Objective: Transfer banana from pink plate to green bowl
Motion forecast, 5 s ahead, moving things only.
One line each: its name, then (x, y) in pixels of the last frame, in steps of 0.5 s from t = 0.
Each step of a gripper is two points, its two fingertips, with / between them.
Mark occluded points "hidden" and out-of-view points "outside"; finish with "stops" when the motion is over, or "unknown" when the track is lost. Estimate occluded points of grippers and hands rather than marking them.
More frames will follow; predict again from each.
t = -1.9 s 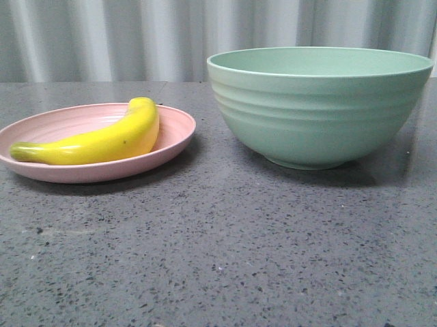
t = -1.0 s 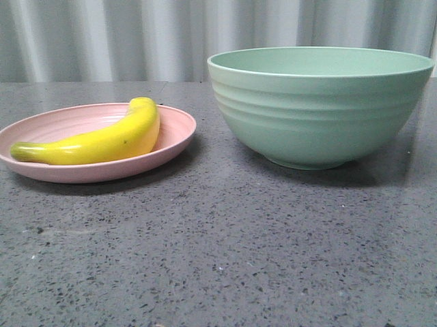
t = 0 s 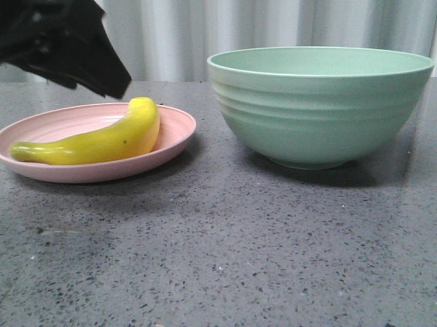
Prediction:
yellow banana: (104, 140) (104, 140) (104, 140) (105, 138) (113, 111) (164, 22) (212, 25) (231, 26) stops
left gripper: (122, 95)/(74, 87) (134, 131)/(84, 119) (139, 153)/(93, 138) (136, 151)/(98, 136) (147, 120)/(109, 106) (202, 25)/(164, 11) (260, 25)/(212, 9) (283, 25)/(231, 8) (283, 25)/(231, 8) (285, 22)/(226, 6) (288, 18)/(218, 4)
right gripper: outside outside outside outside outside outside outside (330, 18)/(321, 0) (317, 27)/(303, 0) (306, 27)/(290, 0) (304, 18)/(292, 0)

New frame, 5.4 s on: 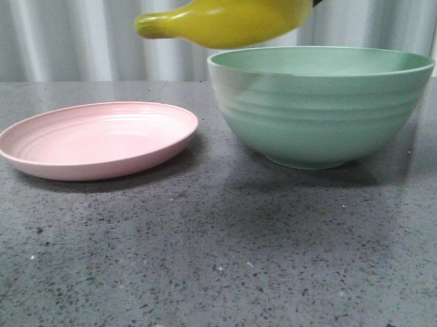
yellow banana: (236, 18) (300, 16) (323, 50) (349, 63) (357, 68) (365, 73) stops
right gripper: (309, 9)/(297, 0) (363, 2)/(352, 0) (377, 8)/(356, 0) (397, 1)/(377, 0) outside outside outside outside outside outside outside

